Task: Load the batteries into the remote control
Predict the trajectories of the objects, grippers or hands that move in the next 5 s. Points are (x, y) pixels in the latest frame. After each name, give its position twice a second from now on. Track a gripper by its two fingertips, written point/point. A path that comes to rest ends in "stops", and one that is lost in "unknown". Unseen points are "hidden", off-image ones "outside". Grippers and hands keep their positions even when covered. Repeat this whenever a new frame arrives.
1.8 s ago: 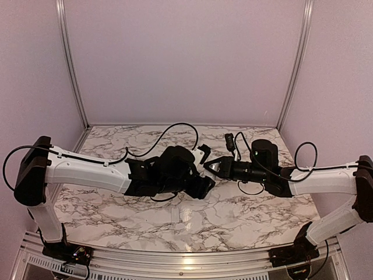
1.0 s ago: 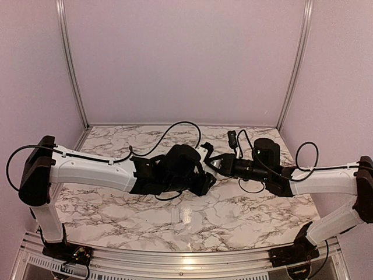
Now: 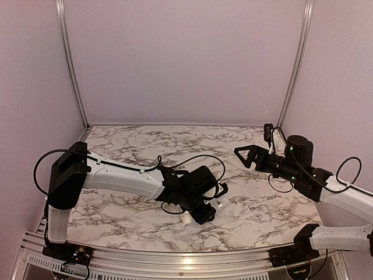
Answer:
white remote control: (210, 211) (203, 219) (189, 215) (176, 206) (178, 208) (181, 209) (183, 210) (185, 212) (188, 213) (190, 214) (193, 216)
robot's left gripper: (205, 210)/(212, 219) (197, 218)/(204, 227) (180, 216)/(187, 224) (174, 210)/(181, 219) (189, 213)/(195, 222) (183, 209)/(191, 224) (173, 183)/(187, 197) (152, 189)/(167, 196) (153, 196)/(167, 201) (164, 204)/(174, 209) (165, 204)/(172, 208)
robot's right gripper: (235, 150)/(249, 154) (235, 152)/(249, 154) (235, 151)/(249, 153) (234, 150)/(248, 153) (233, 151)/(247, 153) (232, 152)/(246, 153) (229, 154)/(243, 155) (224, 160)/(236, 159) stops

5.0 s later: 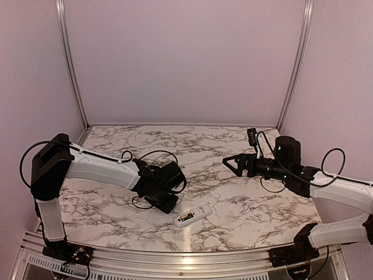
white battery cover: hidden hidden hidden hidden hidden (172, 177) (171, 166) (173, 162) (173, 162) (174, 158) (175, 156)
robot's left gripper: (165, 204)/(172, 208) (164, 186)/(172, 189) (164, 202)/(177, 208) (163, 204)/(172, 208) (163, 201)/(169, 203) (169, 169)/(175, 170) (169, 160)/(174, 159) (169, 155)/(175, 154) (169, 157)/(174, 155) (171, 154)/(175, 150) (172, 152)/(175, 149)
robot's right gripper: (223, 160)/(235, 159) (219, 164)/(228, 163) (218, 165)/(226, 164) (218, 165)/(226, 164) (216, 167)/(225, 166) (215, 167)/(223, 164) (205, 168)/(214, 162) (201, 168)/(210, 160) (197, 170)/(206, 162) (185, 169)/(194, 160) (175, 165)/(182, 159)

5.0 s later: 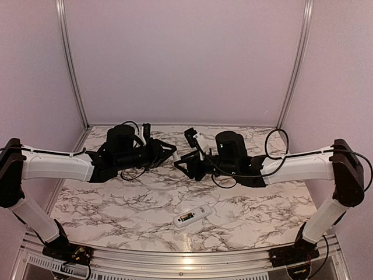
white battery cover: (175, 156) (174, 155) (174, 155) (181, 168) (181, 187) (181, 197) (184, 193) (158, 172) (146, 166) (144, 167) (153, 177)
robot's left gripper: (172, 152)/(175, 148) (171, 152)/(174, 148) (165, 157)/(177, 145) (157, 156)/(166, 159) (169, 181)/(171, 187) (178, 197)/(178, 200) (180, 196)/(180, 196) (154, 172)/(155, 172) (144, 168)/(145, 168) (142, 168)/(142, 168) (150, 176)/(151, 176)
robot's right gripper: (174, 165)/(181, 160) (173, 162)/(176, 160) (176, 162)/(176, 162) (186, 176)/(186, 176) (188, 202)/(188, 202) (187, 204)/(187, 204) (188, 203)/(187, 193) (191, 206)/(198, 185) (191, 224)/(195, 201) (184, 218)/(188, 197) (184, 202)/(192, 180)

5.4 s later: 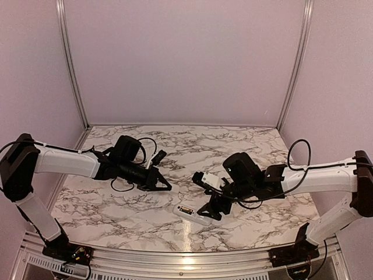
white battery cover: (172, 188) (175, 198) (177, 199) (178, 201) (180, 203) (181, 204) (183, 206) (184, 207) (186, 209) stops
robot's left gripper: (170, 188)/(170, 188) (174, 198)/(174, 198) (178, 205)/(179, 204) (183, 205)/(183, 205) (184, 208)/(185, 208) (187, 206)/(187, 206) (186, 209)/(187, 209) stops
robot's right gripper: (198, 213)/(205, 194) (200, 227)/(208, 209) (203, 223)/(211, 207) (201, 218)/(210, 200) (200, 206)/(210, 189) (199, 208)/(210, 192) (198, 209)/(209, 193) (198, 210)/(209, 194) stops

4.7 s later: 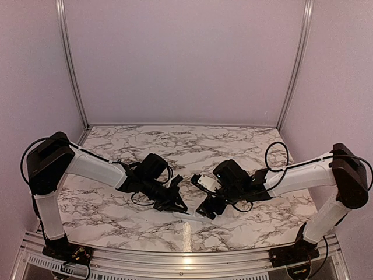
white battery cover: (188, 211) (188, 211) (187, 211) (187, 212) (187, 212) (187, 212) (187, 212) (187, 212) (188, 211) (192, 206) (192, 205)
robot's left gripper: (186, 210)/(186, 210) (186, 211)/(187, 211) (182, 211)/(187, 210) (180, 210)/(188, 208) (182, 209)/(192, 208) (179, 207)/(190, 207) (178, 210)/(190, 210) (182, 211)/(188, 211) (187, 210)/(187, 210) (191, 205)/(192, 205) (191, 206)/(192, 206)
robot's right gripper: (197, 211)/(208, 195) (197, 212)/(208, 196) (197, 212)/(208, 196) (197, 212)/(208, 196) (196, 211)/(207, 195) (199, 207)/(210, 192) (198, 207)/(209, 192) (200, 210)/(206, 195) (199, 212)/(205, 195) (189, 214)/(193, 197) (189, 212)/(192, 201)

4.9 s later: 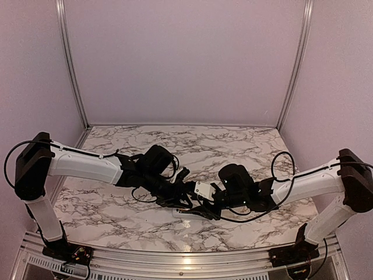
white battery cover: (192, 205) (192, 203) (186, 197) (183, 198) (184, 200) (185, 201) (183, 201) (180, 202) (176, 202) (176, 205) (179, 208)
robot's left gripper: (191, 207)/(191, 206) (191, 204)/(192, 203) (183, 201)/(191, 198) (182, 199)/(186, 197) (181, 200)/(185, 199) (181, 202)/(183, 202) (180, 201)/(181, 201) (178, 202)/(179, 201) (172, 202)/(173, 202) (171, 203)/(172, 203) (172, 207)/(172, 206)
robot's right gripper: (189, 212)/(192, 200) (191, 211)/(192, 205) (190, 210)/(191, 204) (189, 212)/(191, 206) (189, 212)/(190, 206) (189, 213)/(190, 207) (188, 218)/(192, 199) (191, 209)/(199, 186) (195, 205)/(204, 185) (197, 206)/(206, 187) (194, 214)/(199, 197)

